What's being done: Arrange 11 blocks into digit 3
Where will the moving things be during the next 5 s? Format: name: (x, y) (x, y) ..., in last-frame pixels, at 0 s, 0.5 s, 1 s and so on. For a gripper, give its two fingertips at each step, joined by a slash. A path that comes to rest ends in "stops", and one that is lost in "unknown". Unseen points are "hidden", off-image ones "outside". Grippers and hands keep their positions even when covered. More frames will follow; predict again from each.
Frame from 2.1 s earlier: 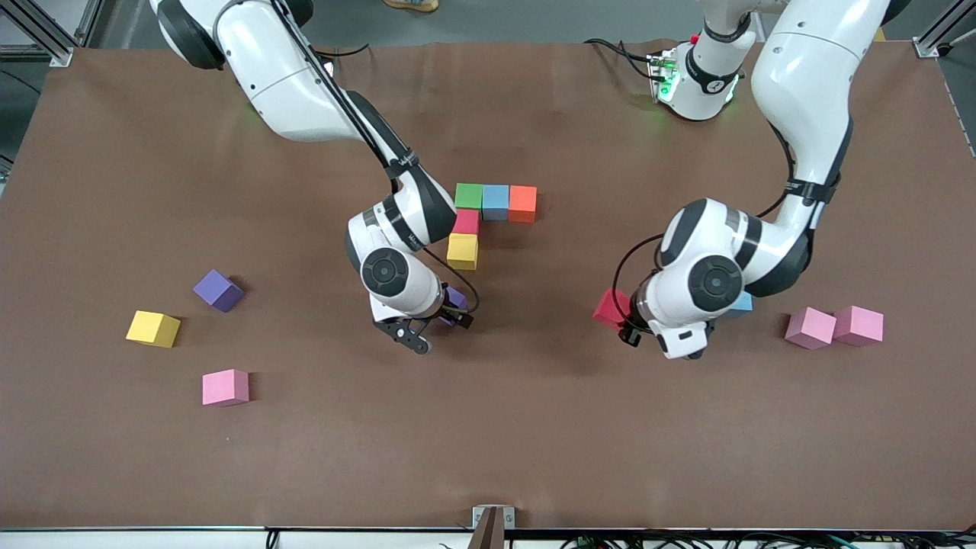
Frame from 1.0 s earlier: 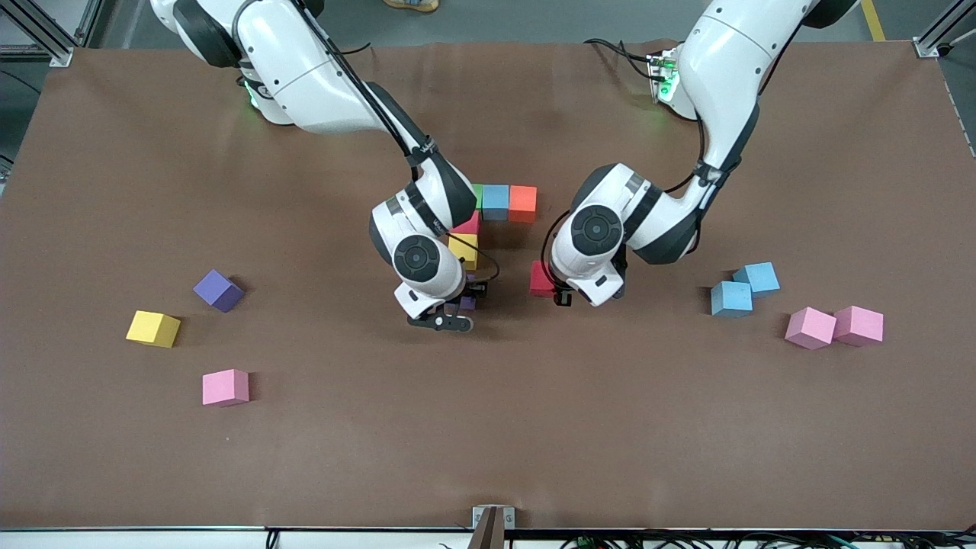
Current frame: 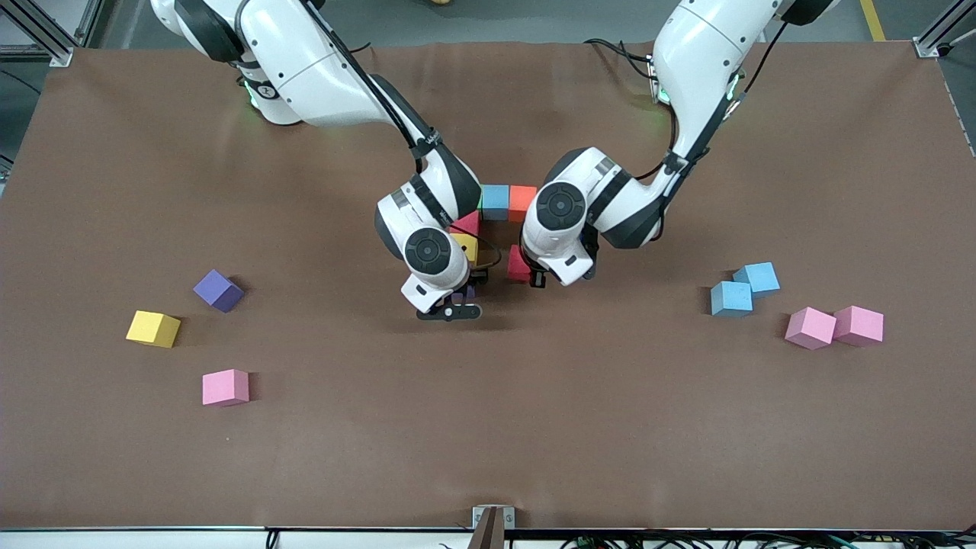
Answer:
red block: (523, 265) (518, 262) (514, 261) (508, 262) (494, 258) stops
robot's left gripper: (534, 274)/(536, 254) (528, 271)/(529, 252) (524, 269)/(525, 250) (518, 272)/(519, 252) (504, 265)/(504, 247) (502, 264)/(502, 245) (502, 264)/(502, 245) (502, 264)/(502, 245) (501, 270)/(502, 239) (503, 269)/(505, 231) (564, 307)/(574, 267)
robot's right gripper: (447, 282)/(472, 281) (447, 280)/(471, 279) (439, 277)/(477, 276) (437, 280)/(478, 280) (356, 301)/(401, 303) (230, 341)/(275, 334) (192, 373)/(236, 356) (187, 384)/(230, 368) (195, 390)/(237, 376) (202, 394)/(243, 381) (212, 393)/(239, 385)

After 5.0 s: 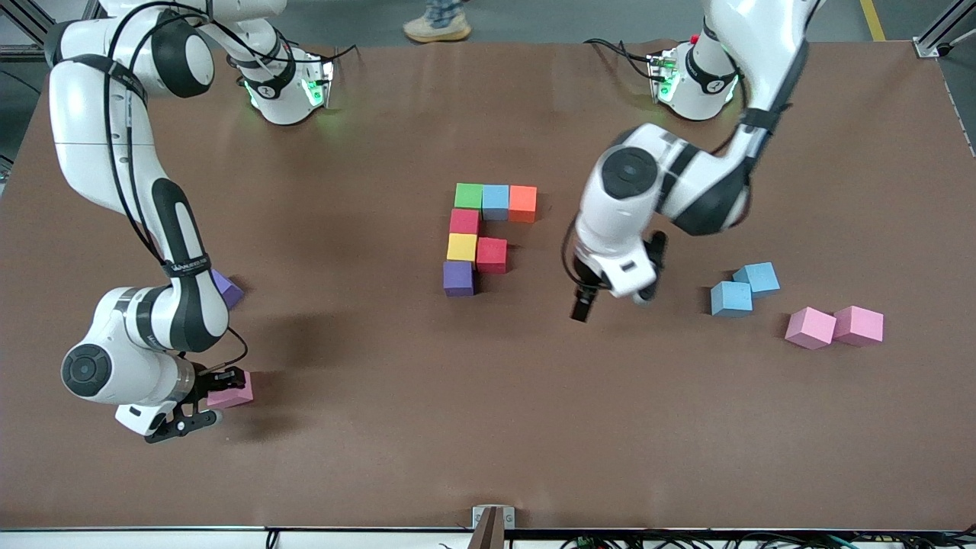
pink block: (229, 389) (263, 374) (372, 338) (436, 327) (450, 320) (453, 317) (455, 313) stops
light blue block: (730, 299) (730, 299) (730, 299) (730, 299) (730, 299) (730, 299) (730, 299) (726, 300) (704, 307) (645, 309) (605, 302)
robot's left gripper: (575, 313)/(586, 272) (645, 325)/(672, 290) (727, 338)/(767, 317) (737, 339)/(779, 328) (723, 325)/(764, 322) (710, 313)/(750, 312) (713, 310)/(754, 310) (716, 304)/(742, 303) (693, 316)/(717, 311) (638, 321)/(656, 304) (605, 319)/(610, 294)
robot's right gripper: (212, 393)/(239, 385) (244, 377)/(269, 371) (362, 336)/(388, 335) (422, 324)/(447, 324) (437, 317)/(461, 316) (441, 314)/(464, 313) (442, 311)/(466, 310) (444, 308)/(468, 307) (436, 305)/(475, 304) (424, 308)/(467, 308) (352, 247)/(405, 250)

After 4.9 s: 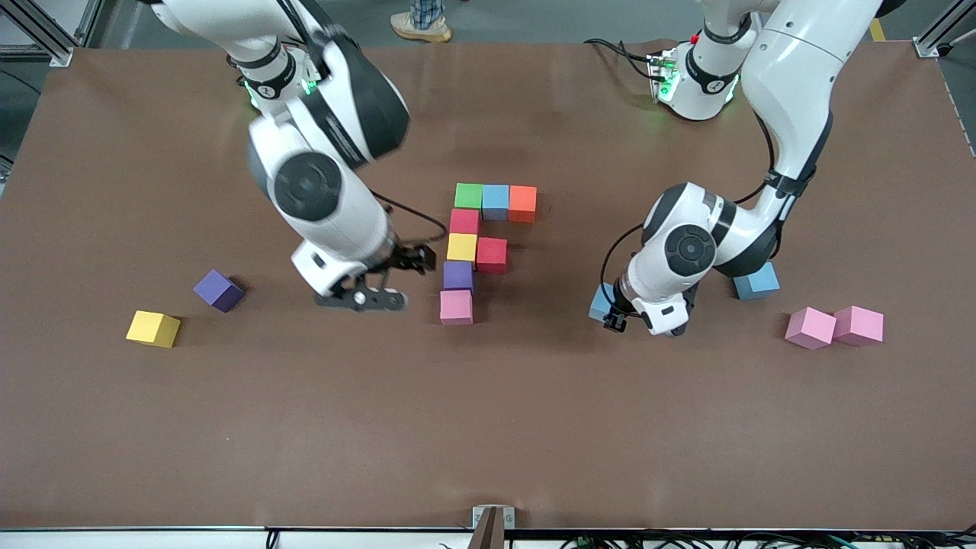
light blue block: (608, 303) (588, 296) (557, 280) (543, 274) (538, 270) (535, 266) (531, 262) (527, 260) stops
robot's left gripper: (608, 319)/(615, 295) (592, 311)/(591, 286) (558, 291)/(556, 267) (547, 286)/(546, 264) (542, 283)/(543, 261) (535, 275)/(535, 254) (534, 273)/(532, 252) (529, 269)/(528, 248) stops
robot's right gripper: (368, 264)/(420, 266) (235, 177)/(294, 179) (108, 155)/(166, 149) (66, 167)/(127, 162) (46, 182)/(110, 178) (26, 183)/(91, 181) stops

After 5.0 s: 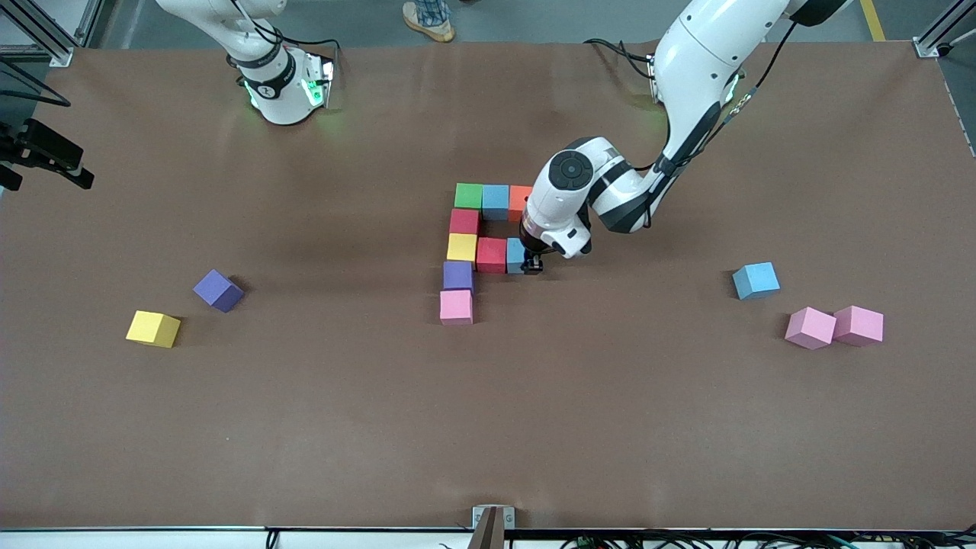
robot's left gripper: (524, 268)/(523, 246) (522, 275)/(520, 240) (516, 282)/(514, 246) (529, 281)/(533, 240) (562, 303)/(583, 265) (641, 311)/(678, 279) (721, 307)/(770, 290) (774, 308)/(823, 303) (804, 310)/(850, 321) (812, 323)/(854, 338) (801, 326)/(841, 342)

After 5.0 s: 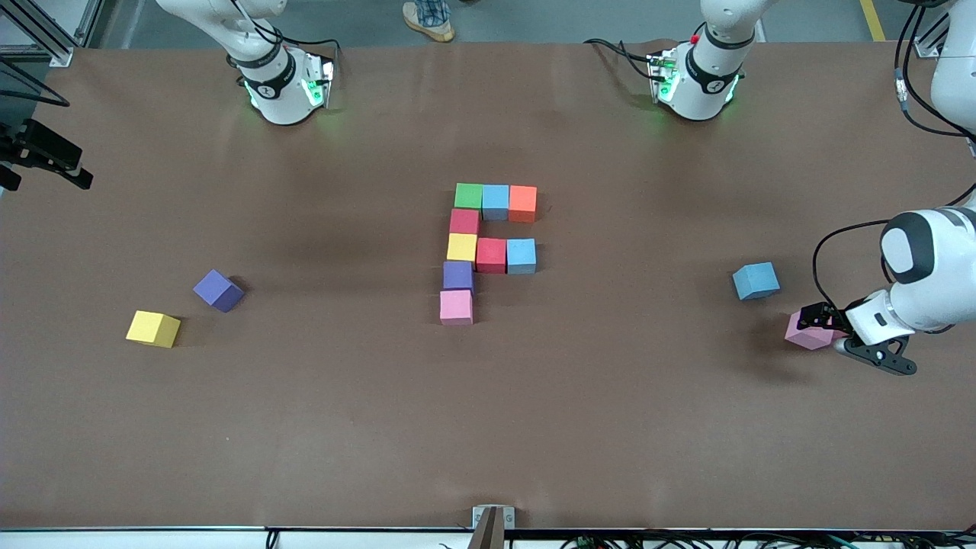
pink block: (810, 328) (813, 328) (769, 342) (669, 343) (568, 322) (522, 322) (512, 314) (502, 310) (495, 310) stops
robot's left gripper: (801, 326)/(841, 342) (798, 324)/(830, 338) (764, 338)/(788, 341) (653, 349)/(675, 340) (549, 326)/(564, 308) (517, 332)/(526, 310) (509, 324)/(508, 301) (497, 321)/(496, 298) (495, 322)/(494, 300) (488, 325)/(488, 303) (485, 324)/(485, 302)

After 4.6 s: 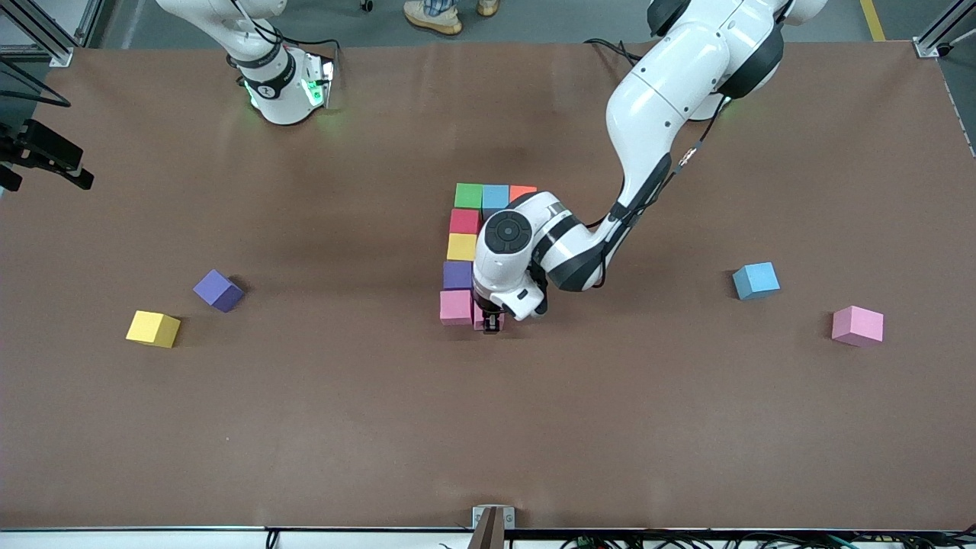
robot's left gripper: (487, 325)/(487, 302) (486, 324)/(485, 302) (484, 324)/(485, 299) (483, 330)/(485, 293) (477, 331)/(478, 290) (560, 333)/(572, 287) (678, 336)/(711, 300) (751, 317)/(796, 298) (801, 313)/(850, 307) (838, 318)/(888, 321) (857, 320)/(905, 330)

